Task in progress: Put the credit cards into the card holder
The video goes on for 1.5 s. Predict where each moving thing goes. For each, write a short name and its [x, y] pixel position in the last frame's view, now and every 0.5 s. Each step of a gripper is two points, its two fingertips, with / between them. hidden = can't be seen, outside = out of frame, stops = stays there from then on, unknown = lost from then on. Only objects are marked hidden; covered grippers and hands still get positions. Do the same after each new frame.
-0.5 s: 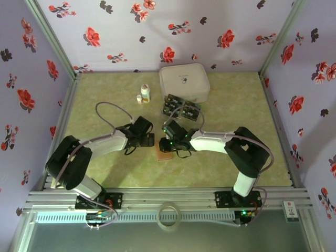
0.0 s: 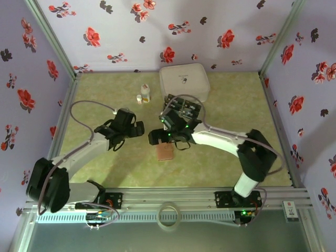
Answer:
robot's left gripper: [121, 129]/[139, 126] [99, 124]/[120, 120] [84, 120]/[105, 117] [86, 119]/[105, 117]
robot's right gripper: [153, 139]/[169, 137] [199, 113]/[219, 116] [238, 114]/[257, 122] [229, 119]/[247, 123]

